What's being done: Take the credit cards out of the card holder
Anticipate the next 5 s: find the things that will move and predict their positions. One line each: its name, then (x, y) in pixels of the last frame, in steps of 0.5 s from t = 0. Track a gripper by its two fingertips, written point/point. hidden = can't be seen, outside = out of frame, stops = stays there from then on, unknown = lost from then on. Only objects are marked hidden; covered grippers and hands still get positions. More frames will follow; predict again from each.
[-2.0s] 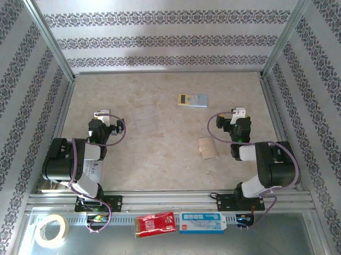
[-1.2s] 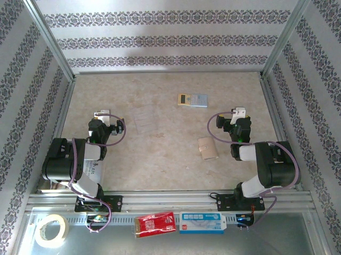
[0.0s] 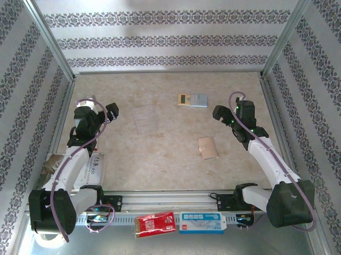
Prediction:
beige card holder: (208, 148) (208, 148) (204, 146) (188, 140) (181, 138) (180, 138) (181, 138) (179, 140) stops
robot's left gripper: (97, 108)/(114, 104) (106, 111)/(121, 108) (109, 113)/(124, 110) (117, 113)/(131, 110) (145, 115)/(153, 113) (173, 123)/(176, 123) (180, 133)/(181, 133) (180, 145)/(182, 145) (176, 138)/(181, 137) (173, 137)/(178, 136) (171, 139)/(177, 138)
robot's right gripper: (218, 108)/(234, 115) (201, 132)/(213, 137) (193, 137)/(204, 141) (172, 131)/(180, 132) (175, 141)/(180, 142) (180, 141)/(182, 142) (186, 138)/(189, 139) (183, 131)/(186, 132) (182, 125)/(187, 126) (181, 134)/(186, 135) (181, 137)/(184, 138)

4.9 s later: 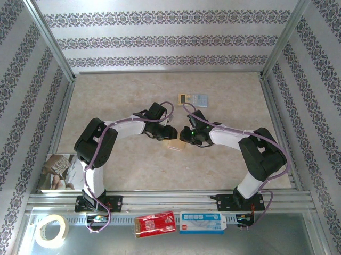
beige card holder: (178, 140) (178, 140) (178, 139) (180, 138) (180, 138) (180, 138) (180, 138) (180, 137) (177, 136) (175, 133) (176, 133)
robot's left gripper: (172, 138)/(177, 138) (169, 139)/(175, 138) (172, 142)/(177, 141) (174, 140)/(176, 139) (175, 138)/(175, 138) (175, 138)/(175, 138) (175, 138)/(175, 138) (174, 137)/(174, 137) (169, 137)/(176, 137) (157, 122)/(170, 122) (160, 127)/(169, 127)
robot's right gripper: (181, 137)/(184, 138) (181, 137)/(185, 138) (181, 136)/(184, 137) (182, 134)/(185, 135) (180, 131)/(185, 133) (177, 134)/(184, 136) (179, 134)/(184, 135) (188, 137)/(192, 138) (188, 136)/(188, 136) (184, 125)/(184, 125) (186, 126)/(186, 126)

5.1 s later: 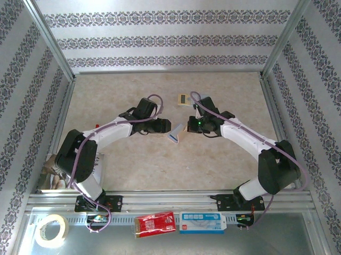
beige card holder: (176, 133) (184, 134) stops
robot's left gripper: (162, 128)/(171, 128) (171, 135)/(179, 134) (176, 135)/(181, 134) (176, 134)/(183, 134) (174, 135)/(179, 134) (175, 136)/(181, 136) (180, 135)/(185, 134) (193, 133)/(198, 132) (194, 135)/(201, 134) (191, 129)/(197, 129) (174, 128)/(178, 127)
robot's right gripper: (189, 126)/(189, 126) (204, 132)/(204, 132) (204, 132)/(204, 132) (203, 133)/(204, 133) (203, 133)/(204, 133) (203, 133)/(204, 133) (203, 133)/(203, 133) (206, 129)/(211, 131) (210, 125)/(216, 128) (208, 121)/(213, 123) (187, 126)/(190, 127)

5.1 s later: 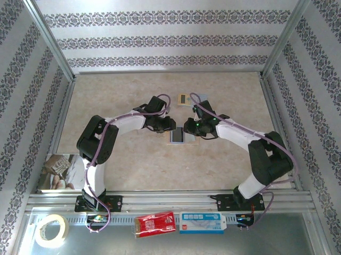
black credit card: (178, 134) (178, 134) (178, 134) (178, 134) (178, 135) (180, 135) (180, 135) (181, 135) (181, 135) (181, 130) (177, 121)
robot's left gripper: (173, 129)/(176, 128) (173, 130)/(175, 130) (173, 133)/(175, 132) (173, 133)/(175, 132) (173, 132)/(176, 132) (173, 132)/(177, 131) (175, 132)/(177, 132) (175, 133)/(177, 133) (175, 134)/(177, 133) (172, 133)/(179, 132) (168, 119)/(176, 115)
robot's right gripper: (185, 128)/(187, 129) (184, 130)/(186, 131) (181, 130)/(184, 131) (181, 131)/(183, 132) (182, 132)/(183, 132) (185, 132)/(185, 132) (185, 132)/(186, 132) (183, 131)/(186, 133) (184, 132)/(185, 132) (190, 127)/(190, 127) (186, 109)/(186, 109)

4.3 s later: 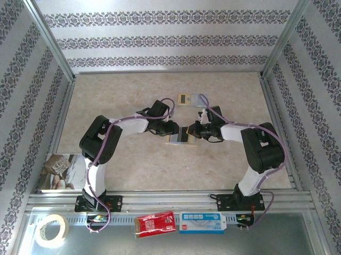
black credit card: (183, 134) (179, 125) (175, 115) (170, 106) (159, 103) (149, 100) (143, 101) (143, 105) (143, 108) (143, 110) (143, 112)
robot's left gripper: (174, 133)/(179, 132) (167, 122)/(176, 119) (171, 114)/(176, 110) (169, 111)/(169, 111) (148, 101)/(148, 101) (140, 94)/(140, 94) (139, 103)/(139, 103) (138, 108)/(138, 108) (139, 107)/(139, 108) (138, 104)/(139, 108) (127, 89)/(137, 95)
robot's right gripper: (187, 131)/(188, 131) (187, 117)/(187, 117) (179, 105)/(179, 105) (178, 103)/(178, 103) (182, 106)/(188, 111) (180, 112)/(191, 120) (182, 114)/(193, 121) (181, 111)/(192, 120) (181, 105)/(191, 114) (183, 105)/(194, 114) (174, 123)/(188, 126)

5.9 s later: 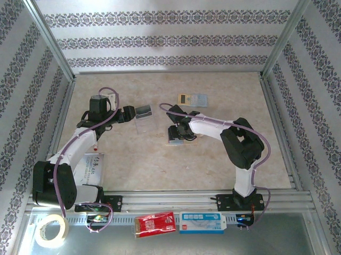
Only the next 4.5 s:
robot's left gripper: (121, 112)/(134, 110) (126, 114)/(137, 112) (154, 127)/(159, 126) (170, 138)/(172, 137) (171, 140)/(172, 139) (172, 141)/(174, 140) (173, 139)/(176, 138) stops
robot's right gripper: (173, 135)/(184, 134) (177, 134)/(182, 134) (178, 133)/(181, 133) (178, 133)/(181, 133) (178, 133)/(181, 133) (178, 133)/(181, 133) (178, 133)/(181, 134) (178, 133)/(181, 133) (178, 133)/(181, 133) (177, 129)/(182, 130)

